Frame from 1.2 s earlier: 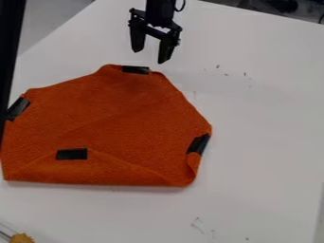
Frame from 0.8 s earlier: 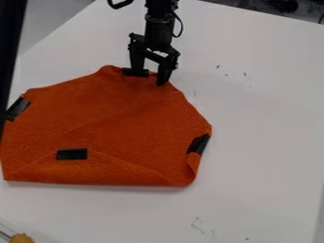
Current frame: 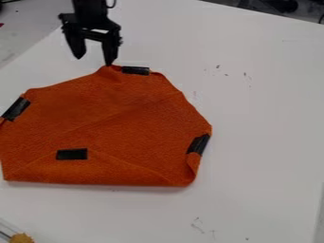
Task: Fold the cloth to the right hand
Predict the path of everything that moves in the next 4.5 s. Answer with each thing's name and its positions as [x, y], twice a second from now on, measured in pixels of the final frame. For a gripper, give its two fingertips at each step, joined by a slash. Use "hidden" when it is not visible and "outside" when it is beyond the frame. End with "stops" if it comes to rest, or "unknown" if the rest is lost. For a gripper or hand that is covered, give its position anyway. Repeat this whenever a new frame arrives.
orange cloth with black tape: [106, 130] [106, 130] [106, 130] [105, 129] [105, 129] [102, 127] [103, 126] [110, 128] [116, 130] [118, 131]
black robot gripper: [78, 58]/[108, 65] [32, 74]/[63, 79] [3, 89]/[34, 92] [1, 102]/[27, 105] [0, 115]/[20, 118] [9, 113]/[17, 116] [19, 100]/[25, 101] [52, 98]/[57, 100] [76, 110]/[82, 112] [91, 117]/[116, 123]

